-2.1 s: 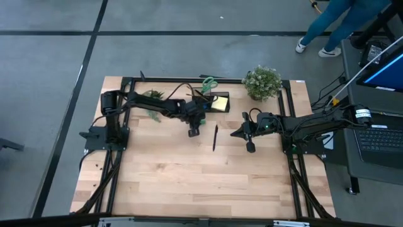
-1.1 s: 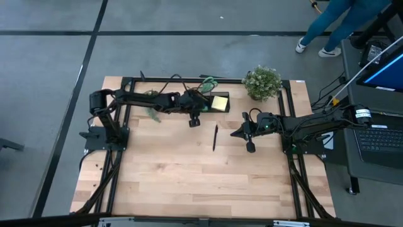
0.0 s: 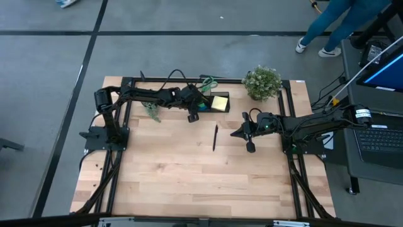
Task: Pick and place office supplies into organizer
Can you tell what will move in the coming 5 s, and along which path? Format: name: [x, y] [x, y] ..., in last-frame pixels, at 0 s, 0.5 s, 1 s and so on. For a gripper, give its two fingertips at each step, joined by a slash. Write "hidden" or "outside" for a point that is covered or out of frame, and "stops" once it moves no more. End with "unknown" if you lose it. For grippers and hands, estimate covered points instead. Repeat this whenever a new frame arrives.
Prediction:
robot's left gripper: [199, 105]/[200, 107] [199, 104]/[199, 107] [199, 104]/[200, 108] [198, 118]/[198, 122] [194, 136]/[194, 140] [195, 142]/[196, 145] [194, 145]/[196, 150] [196, 144]/[200, 150] [198, 143]/[200, 149] stops

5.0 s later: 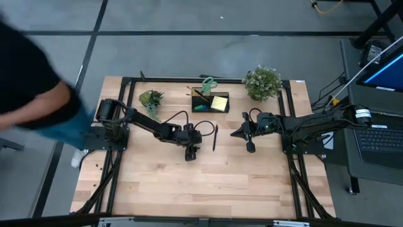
robot's left gripper: [198, 141]/[198, 148] [198, 142]/[198, 148] [198, 142]/[198, 147] [198, 144]/[198, 146] [199, 143]/[199, 145] [204, 126]/[205, 128] [203, 106]/[204, 108] [202, 105]/[203, 107] [200, 104]/[201, 106] [200, 105]/[201, 107] [204, 103]/[205, 107]

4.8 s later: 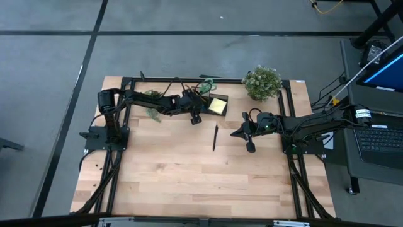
robot's left gripper: [201, 104]/[202, 107] [209, 105]/[209, 108] [198, 118]/[198, 118] [187, 129]/[187, 129] [181, 143]/[181, 144] [176, 155]/[176, 155] [174, 159]/[174, 159] stops
robot's right gripper: [231, 135]/[231, 135] [230, 135]/[230, 135] [225, 130]/[225, 130] [218, 137]/[218, 137] [215, 137]/[215, 137] [212, 139]/[212, 139] [210, 139]/[214, 136] [212, 138]/[216, 136] [212, 135]/[217, 133] [215, 134]/[220, 132] [217, 135]/[221, 134]

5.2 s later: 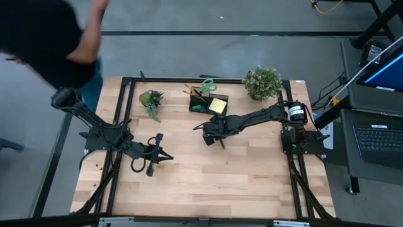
black pen: [219, 137] [218, 136] [215, 134] [206, 117] hidden hidden hidden [197, 92] stops
robot's left gripper: [174, 159]/[174, 159] [174, 159]/[174, 159] [174, 155]/[174, 155] [175, 154]/[175, 154] [175, 150]/[175, 150] [175, 146]/[175, 146] [175, 146]/[175, 146] [175, 146]/[175, 146] [175, 146]/[175, 146] [175, 145]/[175, 145] [172, 139]/[172, 139]
robot's right gripper: [218, 135]/[221, 134] [217, 135]/[218, 134] [210, 131]/[211, 130] [198, 115]/[198, 115] [198, 92]/[199, 91] [193, 86]/[194, 85] [191, 83]/[192, 82] [194, 87]/[194, 86] [192, 92]/[195, 88] [195, 87]/[198, 83] [200, 98]/[200, 98]

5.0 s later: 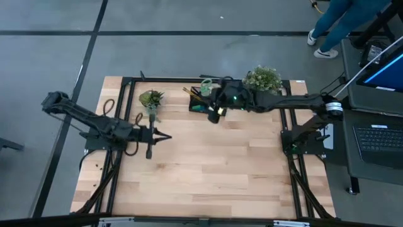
robot's left gripper: [172, 139]/[172, 139] [164, 124]/[164, 124] stops
robot's right gripper: [200, 98]/[200, 98] [220, 115]/[220, 115] [239, 123]/[239, 123] [241, 127]/[241, 127] [240, 129]/[240, 127] [244, 129]/[244, 128] [254, 133]/[253, 132] stops

